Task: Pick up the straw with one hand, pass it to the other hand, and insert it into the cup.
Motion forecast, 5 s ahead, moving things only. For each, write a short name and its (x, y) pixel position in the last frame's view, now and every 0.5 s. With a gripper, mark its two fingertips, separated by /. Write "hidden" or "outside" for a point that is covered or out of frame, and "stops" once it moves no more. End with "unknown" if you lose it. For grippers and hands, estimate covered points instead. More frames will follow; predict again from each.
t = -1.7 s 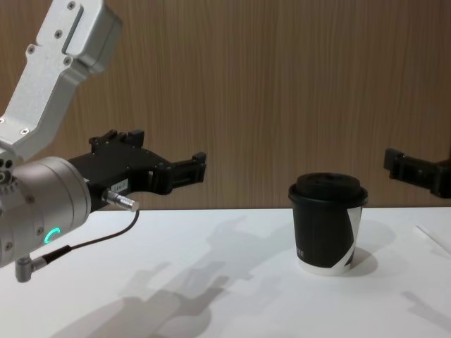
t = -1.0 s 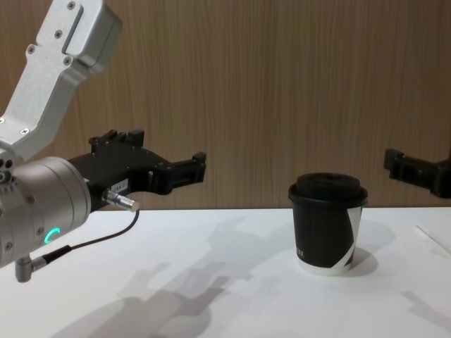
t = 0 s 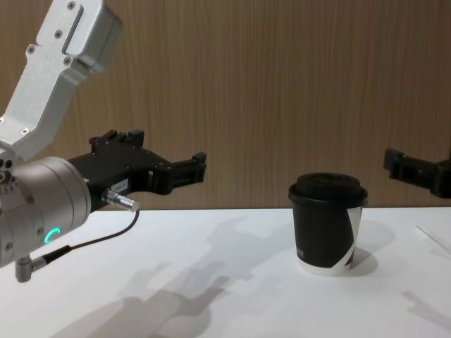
right gripper: (390, 159)/(450, 154) (390, 159)/(450, 154) (390, 159)/(450, 154) (390, 159)/(450, 154) (390, 162)/(450, 156) (396, 169)/(450, 163) (409, 183)/(450, 178) (421, 201)/(450, 197) (435, 219)/(450, 215) (449, 237)/(450, 232) outside

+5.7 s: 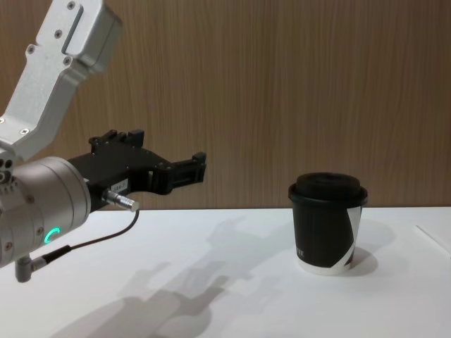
white straw: (437, 241) (437, 241) (437, 241) (437, 241) (433, 242) (432, 237) (432, 207) (430, 143) (421, 87) (396, 60) (378, 52)

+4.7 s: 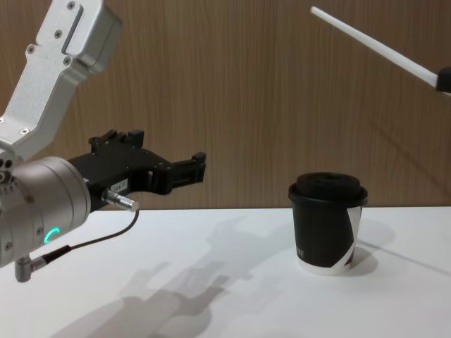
white straw: (385, 52) (373, 51) (361, 51) (352, 50) stops
left gripper: (201, 161)/(139, 137) (207, 152)/(145, 134) (212, 143)/(151, 130) (222, 126)/(162, 123) (248, 79)/(195, 99) (275, 31)/(228, 76) (299, 16)/(257, 69) (321, 9)/(282, 67) (329, 2)/(292, 62) (331, 0)/(294, 60) (331, 2)/(298, 55)
right gripper: (440, 80)/(444, 77) (425, 79)/(430, 76) (411, 77)/(415, 74) (399, 76)/(404, 73) stops

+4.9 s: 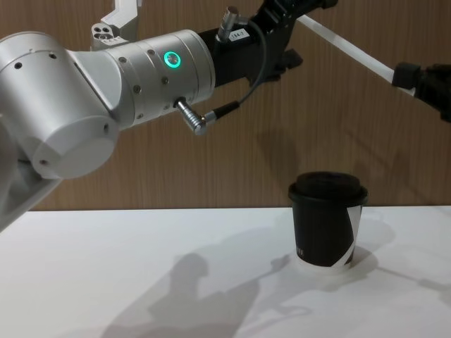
white straw: (351, 50) (351, 50) (350, 55) (350, 57) (346, 66) (339, 69) (323, 63) (322, 61) (327, 66) (323, 70) (320, 78)
left gripper: (333, 0)/(297, 58) (325, 11)/(304, 46) (316, 24)/(310, 36) (314, 27)/(311, 34) (312, 27)/(309, 33) (308, 22)/(304, 27) (304, 10)/(299, 13) (314, 3)/(307, 4) (327, 5)/(320, 7) (326, 11)/(319, 13) (326, 24)/(319, 24)
right gripper: (397, 76)/(402, 73) (397, 76)/(402, 73) (397, 76)/(402, 73) (395, 77)/(402, 72) (385, 81)/(402, 68) (377, 85)/(407, 64) stops

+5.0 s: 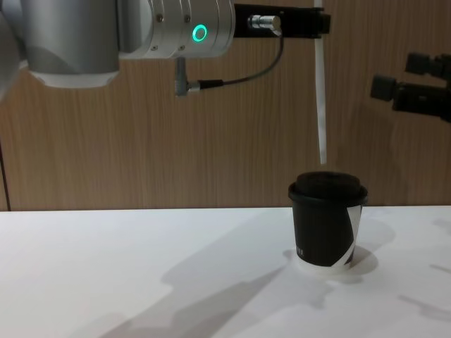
white straw: (320, 78) (321, 81) (323, 81) (326, 81) (329, 81) (331, 83) (333, 85) (335, 87) (335, 91) (331, 134) (327, 161)
left gripper: (326, 24)/(319, 24) (326, 29)/(319, 29) (329, 30)/(322, 30) (333, 30)/(326, 30) (336, 30)/(329, 30) (338, 35)/(331, 35) (340, 40)/(333, 40) (342, 46)/(335, 46) (344, 55)/(337, 55) (351, 64)/(327, 61) (363, 67)/(314, 62)

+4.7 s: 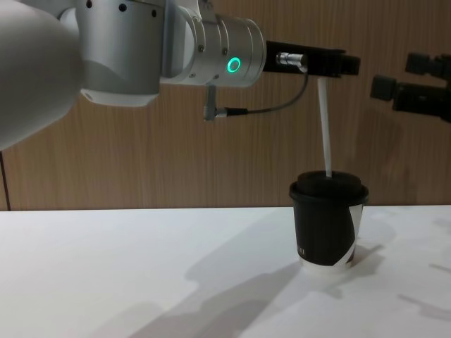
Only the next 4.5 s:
left gripper: (357, 66)/(321, 62) (368, 68)/(310, 62) (372, 68)/(301, 62) (355, 69)/(287, 65) (345, 70)/(277, 68) (347, 62)/(276, 62) (346, 51)/(273, 51) (344, 47)/(269, 48) stops
right gripper: (376, 87)/(410, 63) (376, 87)/(410, 63) (376, 87)/(411, 62) (376, 37)/(416, 27) (385, 0)/(431, 0) (385, 0)/(434, 0) (364, 0)/(415, 0) (361, 0)/(411, 0) stops

